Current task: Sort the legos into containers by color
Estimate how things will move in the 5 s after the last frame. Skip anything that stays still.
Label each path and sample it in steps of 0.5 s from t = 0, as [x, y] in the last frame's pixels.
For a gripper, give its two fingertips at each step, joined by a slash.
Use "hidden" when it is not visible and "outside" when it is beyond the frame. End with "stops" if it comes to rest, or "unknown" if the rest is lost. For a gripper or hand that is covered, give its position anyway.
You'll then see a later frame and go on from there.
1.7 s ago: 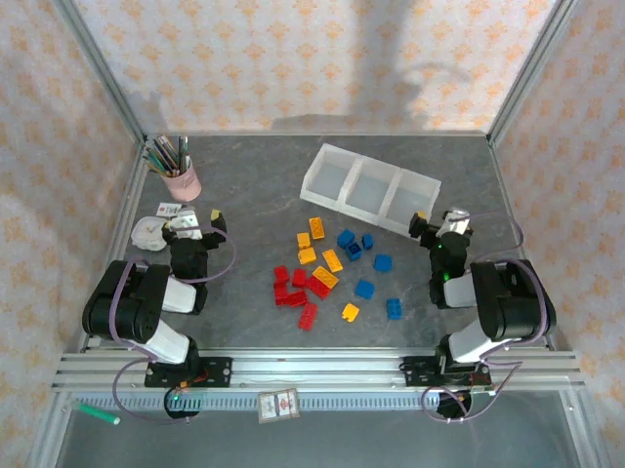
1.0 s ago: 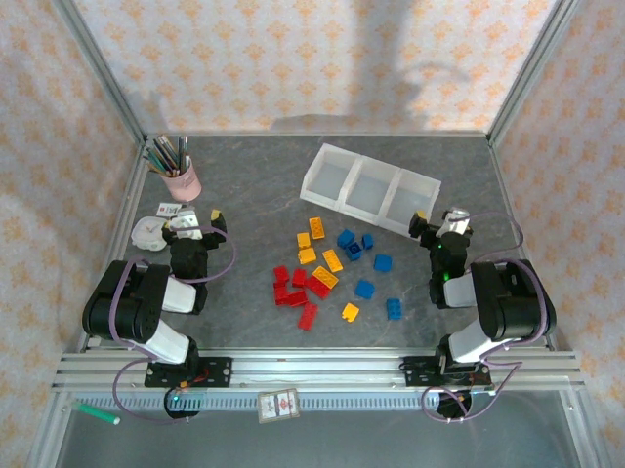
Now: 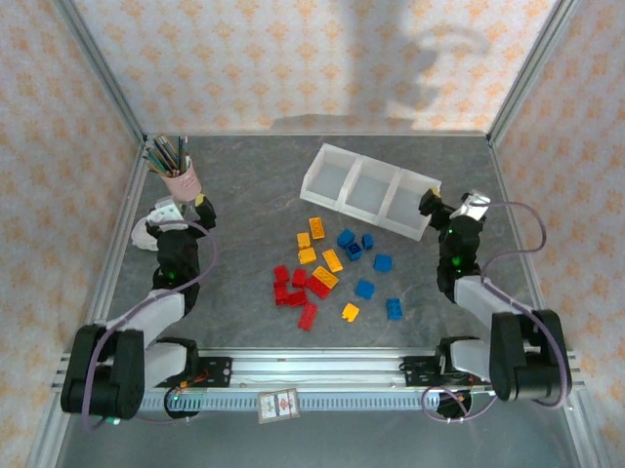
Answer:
robot's left gripper: [162, 209]/[197, 196] [161, 214]/[189, 195] [217, 235]/[244, 223] [249, 250]/[276, 241] [262, 245]/[290, 236] [259, 243]/[288, 233] [259, 241]/[288, 231] [258, 235]/[288, 225] [249, 215]/[279, 203] [243, 211]/[273, 199] [246, 209]/[276, 197]
robot's right gripper: [436, 190]/[467, 204] [425, 192]/[450, 211] [382, 221]/[411, 233] [351, 248]/[377, 248] [347, 246]/[367, 243] [344, 251]/[361, 248] [347, 251]/[358, 248] [348, 246]/[358, 243] [331, 186]/[340, 186] [323, 166]/[332, 166] [323, 162]/[336, 162]

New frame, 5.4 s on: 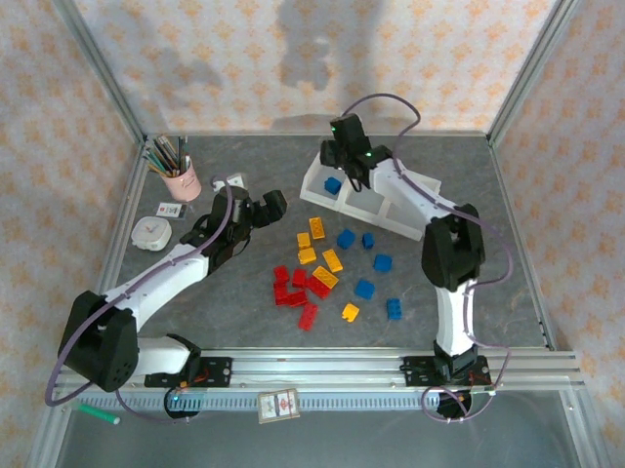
blue lego brick: [346, 239] [346, 239] [346, 239] [344, 239] [342, 239] [342, 239] [333, 210] hidden hidden hidden [339, 170]
robot's left gripper: [249, 208]/[278, 197] [259, 230]/[287, 219] [269, 237]/[297, 227] [268, 237]/[296, 226] [267, 236]/[295, 226] [266, 236]/[294, 225] [262, 227]/[291, 216] [257, 211]/[287, 200] [258, 213]/[287, 201] [261, 211]/[289, 200] [266, 232]/[293, 221]
robot's right gripper: [328, 152]/[345, 153] [339, 213]/[361, 216] [338, 231]/[359, 237] [333, 228]/[351, 234] [335, 230]/[348, 233] [338, 230]/[347, 232] [331, 199]/[340, 201] [330, 164]/[338, 166] [324, 161]/[339, 163] [330, 163]/[348, 165] [348, 214]/[369, 217]

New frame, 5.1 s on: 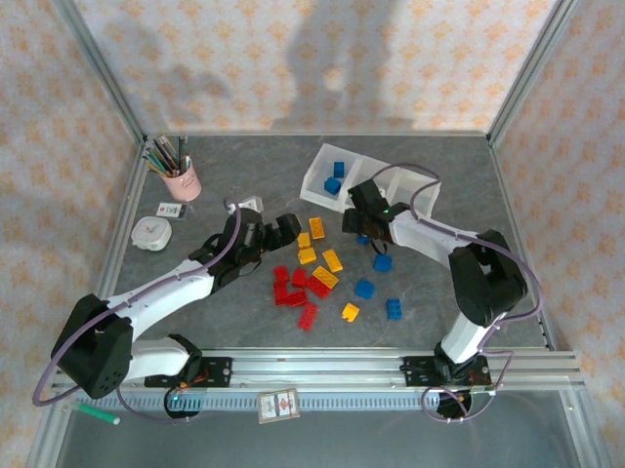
blue lego brick: [363, 236] hidden hidden hidden hidden hidden hidden [321, 183] stops
robot's left gripper: [268, 233]/[295, 221] [275, 234]/[302, 224] [274, 234]/[301, 223] [273, 234]/[300, 223] [257, 227]/[285, 215] [249, 214]/[278, 201] [252, 213]/[280, 201] [252, 213]/[280, 201] [267, 235]/[295, 225] [288, 247]/[315, 239] [297, 252]/[324, 244]
robot's right gripper: [351, 222]/[372, 225] [354, 232]/[374, 233] [356, 233]/[369, 234] [357, 233]/[365, 233] [339, 211]/[346, 211] [319, 180]/[326, 180] [322, 164]/[334, 165] [325, 163]/[340, 164] [350, 207]/[370, 209] [372, 246]/[394, 251] [374, 254]/[396, 259]

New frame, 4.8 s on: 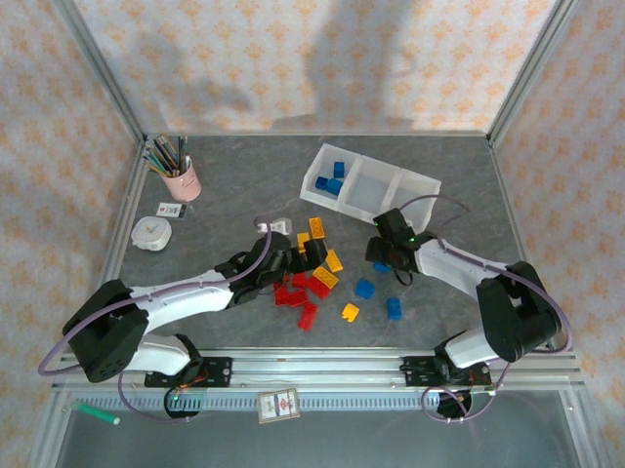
blue lego brick: [383, 262] [383, 263] [381, 260] hidden hidden hidden hidden [328, 171] stops
robot's left gripper: [294, 254]/[322, 246] [297, 250]/[325, 242] [298, 248]/[326, 240] [286, 235]/[315, 225] [261, 217]/[290, 204] [258, 214]/[286, 201] [259, 215]/[287, 202] [264, 227]/[291, 216] [287, 251]/[314, 242] stops
robot's right gripper: [375, 252]/[397, 258] [375, 257]/[393, 261] [376, 256]/[389, 259] [353, 210]/[366, 212] [326, 166]/[339, 168] [322, 163]/[339, 165] [324, 156]/[343, 158] [334, 202]/[355, 204] [348, 246]/[371, 249] [352, 273]/[378, 277] [355, 281]/[377, 287]

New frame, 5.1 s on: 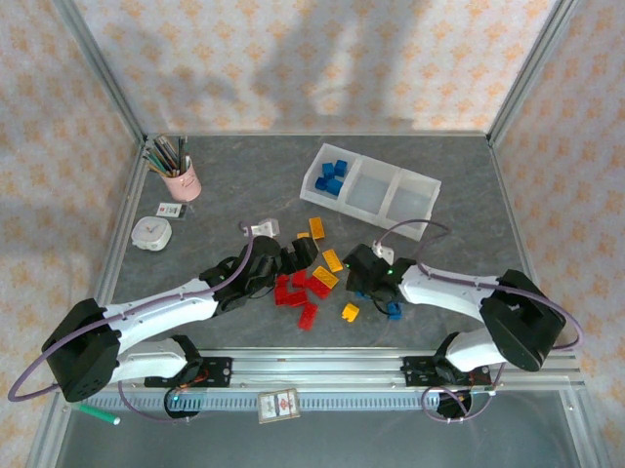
blue lego brick: [363, 290] hidden hidden hidden hidden [320, 188] stops
robot's left gripper: [285, 253]/[312, 244] [285, 253]/[312, 243] [277, 249]/[305, 238] [254, 232]/[283, 220] [251, 226]/[279, 213] [250, 225]/[278, 212] [257, 227]/[284, 215] [280, 250]/[306, 240] [285, 261]/[311, 252] stops
robot's right gripper: [356, 281]/[376, 287] [358, 282]/[372, 285] [351, 262]/[365, 265] [333, 200]/[346, 202] [318, 170]/[333, 172] [320, 167]/[340, 169] [337, 183]/[361, 186] [355, 245]/[381, 249] [378, 294]/[405, 301] [375, 308]/[394, 313] [377, 305]/[389, 308]

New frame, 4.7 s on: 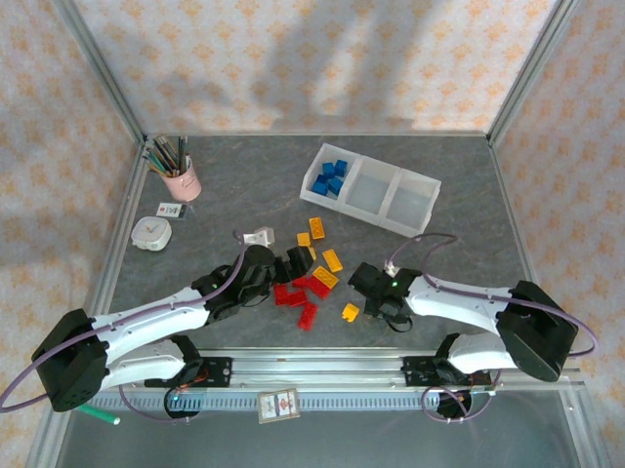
blue lego brick: hidden [386, 304] hidden hidden hidden [323, 175] stops
robot's left gripper: [281, 262]/[308, 253] [280, 259]/[306, 250] [266, 250]/[293, 238] [247, 230]/[276, 217] [250, 225]/[278, 212] [251, 222]/[279, 210] [258, 227]/[286, 217] [258, 249]/[285, 238] [245, 249]/[272, 236] stops
robot's right gripper: [375, 306]/[391, 310] [376, 300]/[387, 303] [347, 239]/[357, 242] [320, 181]/[330, 183] [322, 161]/[336, 163] [327, 168]/[346, 170] [330, 204]/[352, 205] [320, 244]/[343, 242] [297, 254]/[320, 248] [296, 257]/[313, 252] [299, 250]/[311, 247]

